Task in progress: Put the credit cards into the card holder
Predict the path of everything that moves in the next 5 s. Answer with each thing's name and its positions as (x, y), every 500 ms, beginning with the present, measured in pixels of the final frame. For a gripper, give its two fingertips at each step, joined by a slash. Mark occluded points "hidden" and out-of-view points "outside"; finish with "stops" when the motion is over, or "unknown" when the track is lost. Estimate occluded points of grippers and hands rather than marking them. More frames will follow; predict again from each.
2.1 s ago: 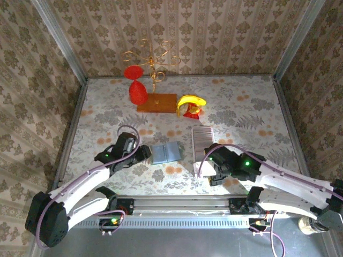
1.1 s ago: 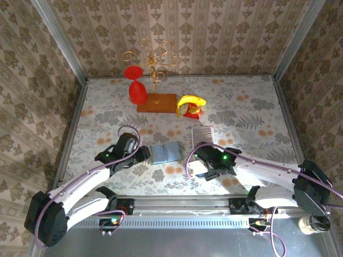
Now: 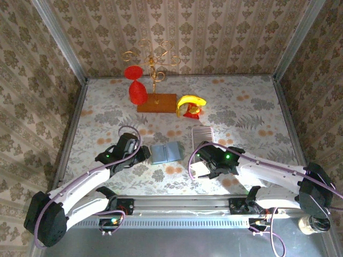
blue credit card: (203, 175) (203, 175) (202, 175) (202, 175) (203, 175) (204, 175) (199, 169) (184, 156) (171, 148) (168, 150) (166, 150)
robot's right gripper: (207, 169)/(204, 162) (208, 171)/(205, 162) (207, 171)/(203, 161) (206, 169)/(204, 164) (207, 169)/(206, 167) (207, 168)/(207, 166) (205, 168)/(205, 168) (187, 149)/(187, 149) (175, 150)/(175, 150) (170, 149)/(170, 149) (170, 149)/(170, 149)

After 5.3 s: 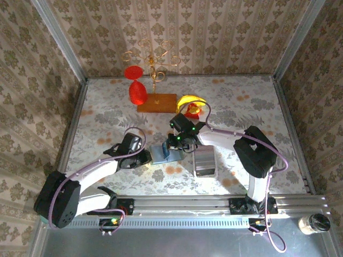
robot's right gripper: (169, 148)/(169, 148) (169, 150)/(169, 150) (168, 152)/(168, 152) (167, 153)/(167, 153) (167, 153)/(168, 153) (167, 156)/(169, 156) (163, 156)/(165, 156) (160, 155)/(168, 155) (166, 153)/(169, 153) (172, 156)/(172, 156) (172, 156)/(172, 156)

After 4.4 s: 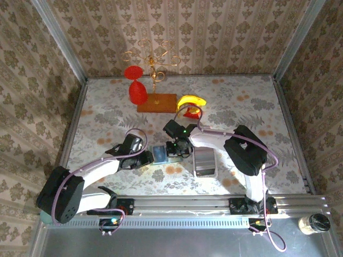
blue credit card: (160, 154) (160, 153) (161, 153) (162, 153) (160, 153) (154, 155) (147, 158) (146, 158) (146, 158) (146, 158) hidden
green card holder with blue sleeves: (166, 154) (167, 153) (167, 153) (167, 153) (166, 154) (161, 157) (155, 159) stops
robot's left gripper: (147, 161)/(153, 159) (148, 161)/(153, 158) (151, 159)/(156, 157) (154, 158)/(158, 155) (160, 153)/(163, 151) (152, 156)/(153, 155) (145, 158)/(146, 158) (144, 158)/(145, 158) (144, 158)/(145, 158) (144, 158)/(145, 158) (149, 157)/(154, 156)
robot's right gripper: (172, 156)/(172, 156) (172, 156)/(172, 156) (171, 156)/(171, 156) (172, 157)/(172, 157) (172, 157)/(172, 157) (169, 152)/(173, 152) (169, 150)/(175, 150) (162, 151)/(172, 151) (165, 155)/(169, 155) (169, 154)/(169, 154) (172, 156)/(172, 156)

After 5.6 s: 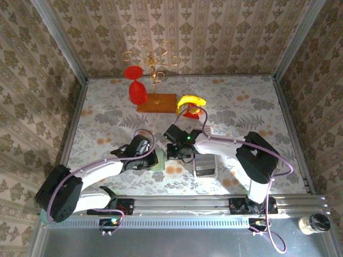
robot's left gripper: (157, 160)/(157, 160) (151, 165)/(151, 165) (153, 164)/(153, 164) (151, 164)/(152, 164) (147, 161)/(149, 160) (146, 165)/(150, 163) stops
robot's right gripper: (173, 156)/(173, 156) (172, 157)/(172, 157) (167, 156)/(167, 156) (159, 158)/(159, 158) stops

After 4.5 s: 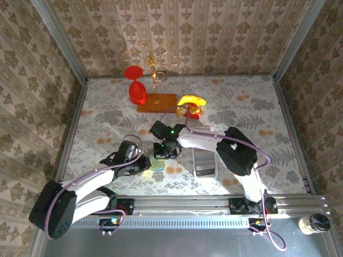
green card holder with blue sleeves: (156, 161) (156, 161) (156, 161) (156, 160) (156, 160) (156, 160) (159, 161) (161, 160) stops
robot's left gripper: (149, 164)/(151, 163) (149, 164)/(151, 163) (149, 164)/(151, 164) (149, 164)/(150, 163) (148, 164)/(150, 163) (144, 161)/(146, 159) (145, 159)/(149, 157) (149, 160)/(155, 157) stops
robot's right gripper: (159, 159)/(159, 159) (159, 159)/(159, 159) (159, 159)/(159, 159) (157, 158)/(157, 158) (158, 159)/(158, 159) (159, 158)/(159, 158) (162, 158)/(162, 158) (165, 157)/(165, 157) stops

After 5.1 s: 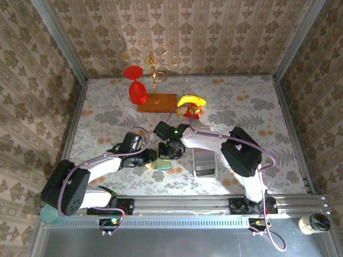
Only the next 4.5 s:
robot's left gripper: (153, 159)/(158, 157) (153, 159)/(158, 157) (153, 159)/(158, 157) (153, 159)/(158, 157) (154, 159)/(158, 157) (153, 159)/(158, 157) (124, 148)/(139, 141) (82, 137)/(97, 124) (92, 135)/(109, 129) (104, 124)/(122, 123)
robot's right gripper: (166, 159)/(166, 159) (167, 156)/(167, 156) (167, 157)/(167, 157) (166, 158)/(166, 158) (166, 159)/(166, 159) (166, 159)/(166, 159) (155, 141)/(166, 141) (216, 118)/(236, 117) (227, 126)/(246, 126) (223, 120)/(240, 119)

